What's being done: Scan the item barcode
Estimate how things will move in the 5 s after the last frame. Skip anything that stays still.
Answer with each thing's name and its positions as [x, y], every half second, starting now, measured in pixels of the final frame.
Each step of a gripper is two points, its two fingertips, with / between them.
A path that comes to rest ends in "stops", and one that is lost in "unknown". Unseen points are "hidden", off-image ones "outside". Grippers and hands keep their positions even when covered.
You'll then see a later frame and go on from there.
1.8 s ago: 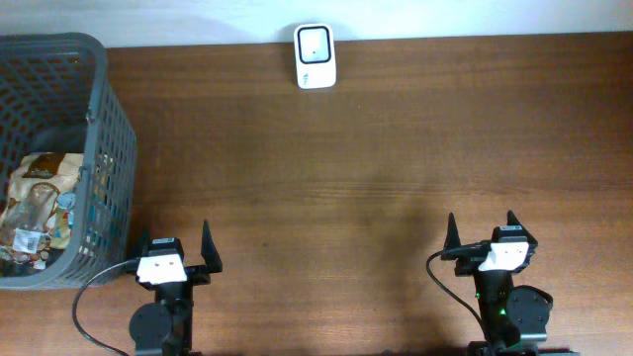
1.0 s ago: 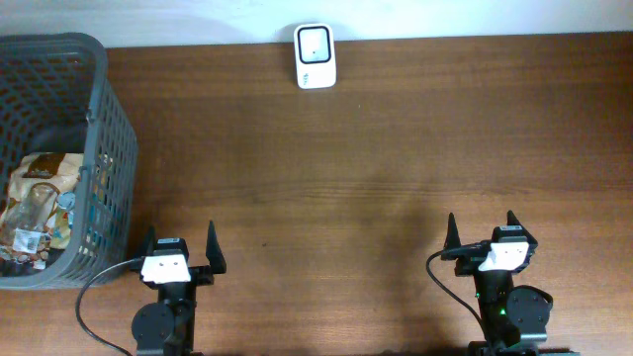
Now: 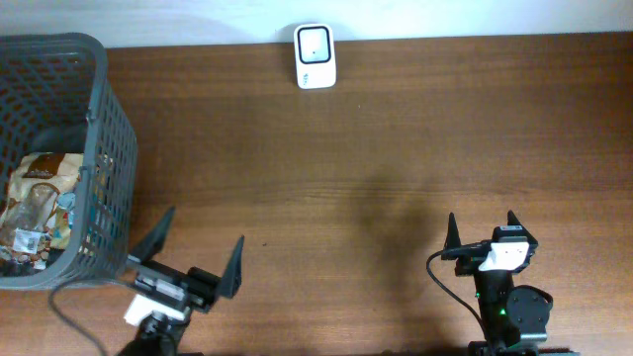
beige and brown pouch: [41, 209] [41, 209] [41, 209] [41, 209] [41, 209] [124, 165] [207, 122] [291, 79] [344, 135] [376, 168] [376, 168]
robot's left gripper: [173, 205]/[237, 232] [64, 40]/[140, 44] outside/[7, 149] [7, 191]/[64, 185] [36, 207]/[72, 208] [43, 205]/[43, 205] outside [285, 70]/[285, 70] [346, 143]/[348, 144] [332, 117]/[366, 140] outside/[33, 66]

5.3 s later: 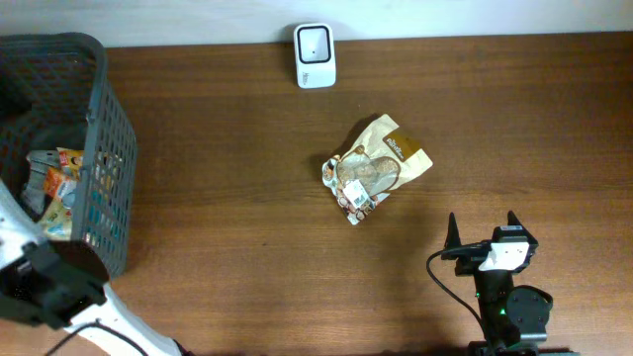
beige and brown pouch: [376, 168] [376, 168] [376, 168] [376, 168] [376, 168] [376, 168] [376, 168] [376, 168] [383, 165] [390, 161] [390, 161]
small orange pack: [59, 184] [55, 178] hidden hidden hidden hidden hidden hidden hidden [337, 178] [337, 178]
yellow snack bag: [61, 201] [59, 194] [59, 191] [58, 187] stops
robot's left gripper: outside/[23, 104] [35, 182]/[75, 162] [44, 191]/[77, 168] [43, 186]/[71, 165] [68, 184]/[78, 177] [31, 146]/[33, 145] [170, 51]/[172, 50] [325, 157]/[326, 157] [324, 173]/[331, 175] [315, 171]/[340, 180] [177, 56]/[222, 52]

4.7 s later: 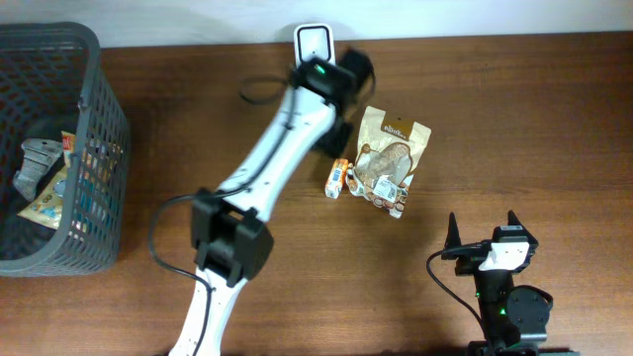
yellow snack bag: [57, 185] [57, 185] [57, 185] [57, 185] [57, 185] [57, 185] [57, 185] [57, 186] [45, 154] [22, 89] [166, 71]
teal mouthwash bottle: hidden hidden hidden hidden hidden hidden hidden hidden [57, 218] [47, 238] hidden
robot's left gripper: [303, 141]/[329, 150] [49, 71]/[98, 51] outside/[28, 134] [40, 193]/[72, 172] [65, 215]/[95, 196] [71, 211]/[86, 202] [39, 186]/[81, 172] [76, 193]/[90, 188] [73, 180]/[73, 180] outside [142, 52]/[142, 52]

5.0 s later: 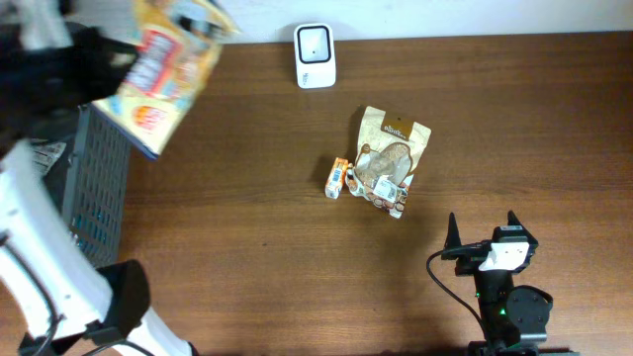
yellow snack bag: [166, 71] [276, 131] [299, 162] [309, 174] stops
silver-grey packet: [37, 167] [37, 167] [37, 167] [37, 167] hidden hidden hidden hidden [4, 59] [168, 80] [299, 116]
robot's left gripper: [142, 52]/[142, 52] [263, 127]/[263, 127] [295, 170]/[300, 167] [199, 92]/[242, 81] outside/[27, 100] [18, 160]/[61, 157] [24, 161]/[62, 159] [34, 168]/[57, 168] [44, 143]/[45, 143] [150, 49]/[151, 49] [331, 147]/[331, 147]

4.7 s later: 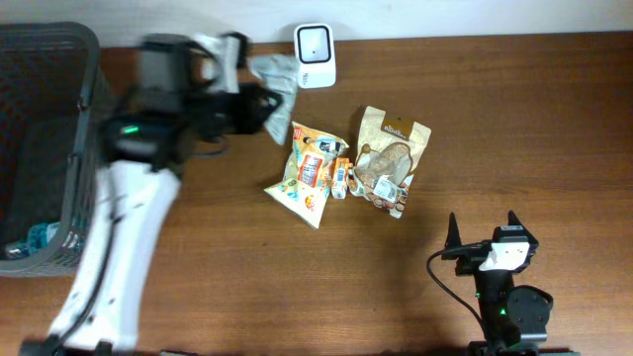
small orange pack: [340, 178] [348, 187] [356, 196] stops
silver-grey packet: [277, 94] [315, 131] [352, 167] stops
teal mouthwash bottle: [47, 238] [47, 238] [47, 238] [47, 238] [47, 238] [47, 238] hidden hidden hidden hidden [285, 148]
robot's left gripper: [279, 101]/[280, 101] [331, 154]/[331, 154] [338, 150]/[357, 151] [18, 129]/[62, 82] [27, 221]/[36, 170] [65, 256]/[64, 211] [56, 259]/[63, 215] [66, 251]/[73, 215] [63, 233]/[73, 205] outside [263, 136]/[295, 122]

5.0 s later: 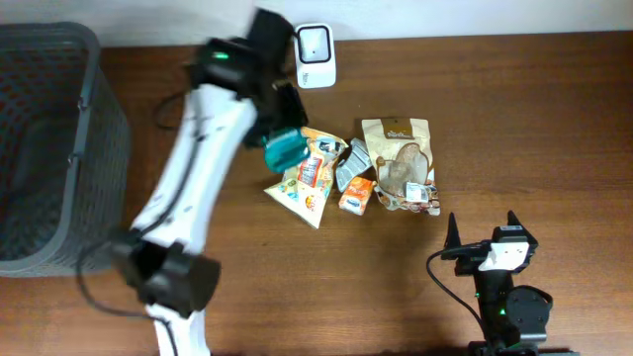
small orange pack: [356, 196] [363, 199] [369, 203] [376, 207] stops
yellow snack bag: [309, 174] [313, 179] [316, 183] [320, 188] stops
silver-grey packet: [352, 167] [357, 170] [361, 173] [366, 176] stops
teal mouthwash bottle: [285, 148] [284, 158] [283, 167] [282, 176] stops
robot's left gripper: [263, 136]/[295, 122] [256, 170]/[283, 170] [255, 133]/[303, 134] [179, 132]/[235, 128] [21, 78]/[21, 78] [81, 79]/[81, 79] [70, 74]/[70, 74] [37, 181]/[37, 181] [60, 212]/[60, 212] [61, 212]/[61, 212] [43, 151]/[94, 113]

